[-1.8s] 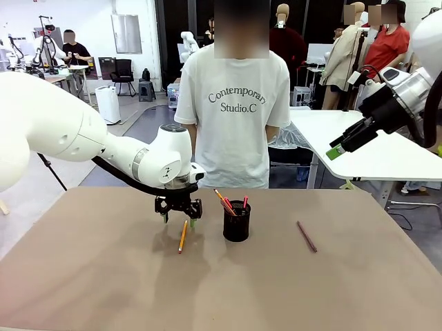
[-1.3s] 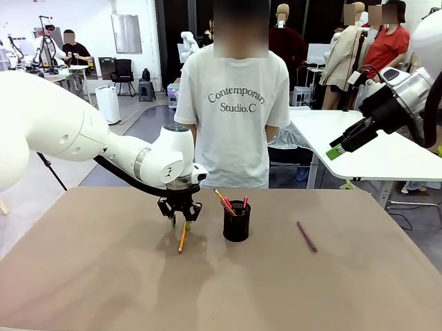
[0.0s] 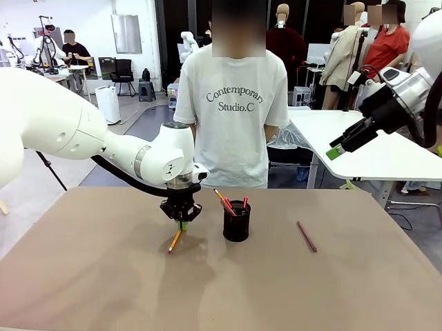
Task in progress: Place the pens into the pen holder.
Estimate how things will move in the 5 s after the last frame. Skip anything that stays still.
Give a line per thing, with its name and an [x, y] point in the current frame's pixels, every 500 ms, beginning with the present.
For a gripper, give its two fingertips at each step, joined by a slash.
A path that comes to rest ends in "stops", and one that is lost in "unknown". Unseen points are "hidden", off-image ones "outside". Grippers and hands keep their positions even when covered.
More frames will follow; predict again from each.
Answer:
yellow pencil: [178, 237] [177, 237] [177, 236] [180, 229] [187, 213] [195, 192] [201, 182] [215, 180] [230, 180] [243, 179] [243, 198]
robot's left gripper: [184, 230]/[182, 229] [188, 232]/[176, 229] [183, 231]/[181, 230] [190, 229]/[188, 228] [196, 207]/[195, 207] [197, 178]/[196, 179] [207, 170]/[206, 170] [215, 170]/[215, 170] [231, 166]/[231, 165] [247, 170]/[246, 169] [245, 173]/[243, 171]

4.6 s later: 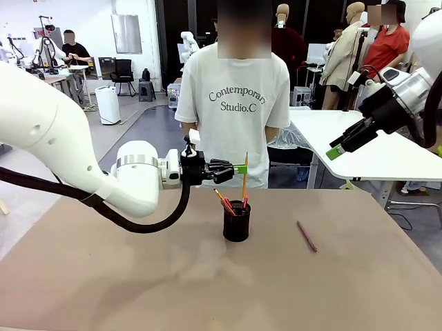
yellow pencil: [245, 179] [242, 203] [241, 212] stops
robot's left gripper: [247, 170]/[246, 169] [245, 173]/[243, 170] [245, 176]/[240, 167] [242, 180]/[237, 168] [243, 180]/[237, 168] [212, 167]/[212, 155] [169, 159]/[173, 146] [143, 155]/[143, 141] [130, 164]/[134, 150] stops

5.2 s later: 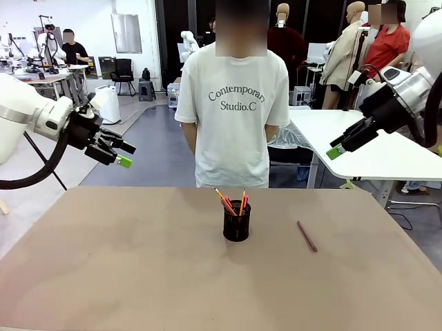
robot's right gripper: [332, 148]/[329, 156] [332, 148]/[329, 156] [331, 152]/[325, 158] [320, 162]/[306, 166] [328, 170]/[308, 178] [326, 186]/[307, 197] [327, 185]/[308, 196] [320, 198]/[299, 208] [317, 210]/[294, 217] [313, 221]/[289, 225] [315, 227]/[292, 229]

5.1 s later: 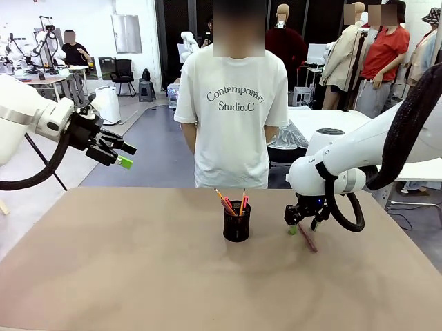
reddish-brown pen: [307, 237] [307, 237] [309, 239] [294, 210] [294, 187] [294, 163] [293, 144] [282, 144] [263, 148] [249, 164] [244, 169]
robot's right gripper: [314, 227]/[293, 229] [307, 227]/[299, 228] [306, 229]/[303, 229] [290, 203]/[288, 204] [277, 161]/[276, 162] [287, 135]/[286, 136] [289, 134]/[288, 135] [282, 133]/[281, 134] [264, 137]/[264, 138] [248, 156]/[248, 157] [244, 159]/[245, 160]

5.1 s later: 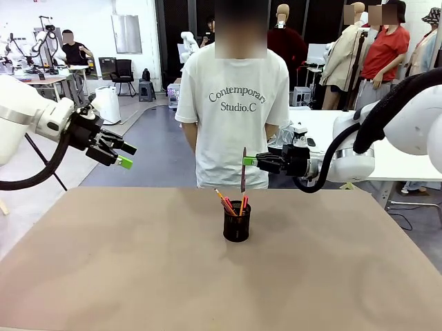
reddish-brown pen: [243, 170] [240, 181] [241, 190] [239, 208] [238, 215] stops
robot's right gripper: [244, 159]/[245, 160] [241, 170]/[242, 171] [241, 178]/[242, 179] [240, 177]/[245, 181] [243, 175]/[252, 184] [250, 172]/[257, 183] [262, 168]/[267, 180] [287, 163]/[290, 175] [305, 160]/[311, 171] [316, 157]/[322, 168] [322, 156]/[327, 167]

